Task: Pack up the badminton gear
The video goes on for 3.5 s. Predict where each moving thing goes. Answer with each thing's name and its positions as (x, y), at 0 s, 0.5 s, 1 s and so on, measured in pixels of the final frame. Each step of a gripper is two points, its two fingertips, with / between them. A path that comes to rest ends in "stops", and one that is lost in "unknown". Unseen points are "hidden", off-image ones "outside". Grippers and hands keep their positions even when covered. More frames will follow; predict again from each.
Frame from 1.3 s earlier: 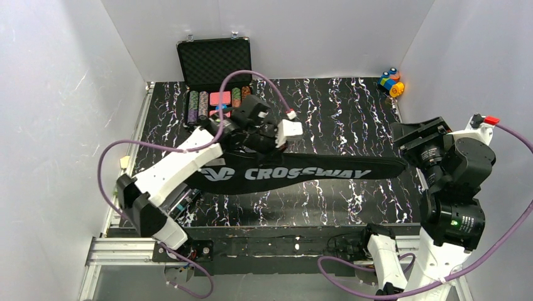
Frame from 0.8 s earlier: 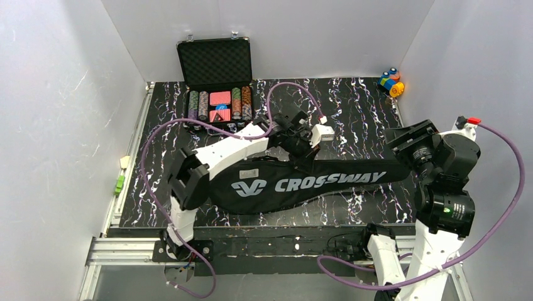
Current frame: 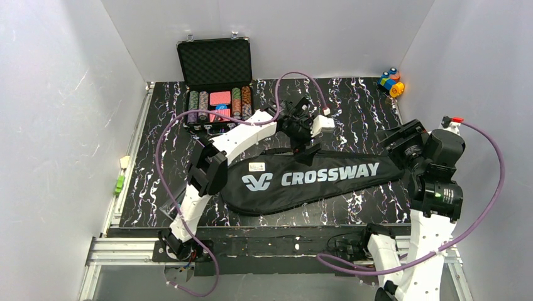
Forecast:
left gripper: (301, 163)/(319, 150) (259, 154)/(270, 137) (218, 145)/(221, 125) (200, 147)/(200, 127) (203, 159)/(204, 144) (204, 163)/(206, 149) stops
right gripper: (386, 154)/(380, 138) (379, 158)/(373, 145) (372, 163)/(367, 152) (363, 166)/(359, 155) (351, 168)/(350, 155) (351, 161)/(353, 147) (354, 155)/(357, 141) (354, 155)/(357, 141)

